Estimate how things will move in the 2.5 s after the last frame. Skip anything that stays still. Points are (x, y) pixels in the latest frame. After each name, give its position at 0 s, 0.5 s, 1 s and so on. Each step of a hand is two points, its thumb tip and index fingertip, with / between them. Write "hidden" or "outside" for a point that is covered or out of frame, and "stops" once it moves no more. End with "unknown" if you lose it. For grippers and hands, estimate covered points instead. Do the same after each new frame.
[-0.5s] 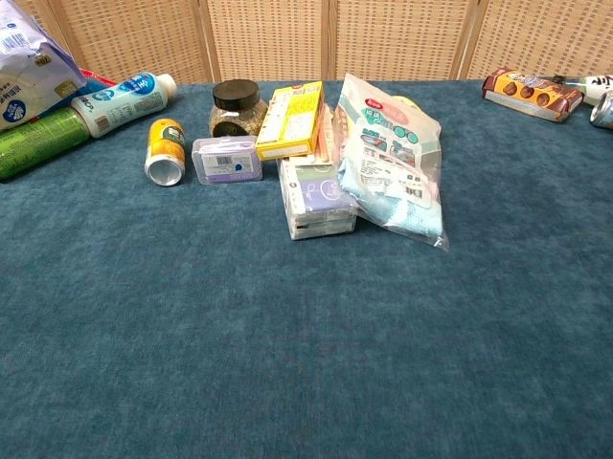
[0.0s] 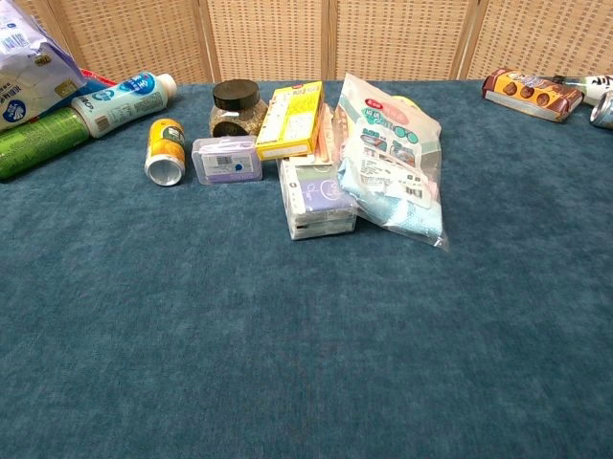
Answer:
yellow-orange drink can: (166, 151) (166, 151) (166, 151) (166, 151) (159, 133) (134, 51)
five-fingered robot hand: outside (50, 142)/(141, 77) (80, 152)/(166, 94) (119, 172)/(196, 124) (134, 172)/(185, 138) (121, 98)/(158, 63)

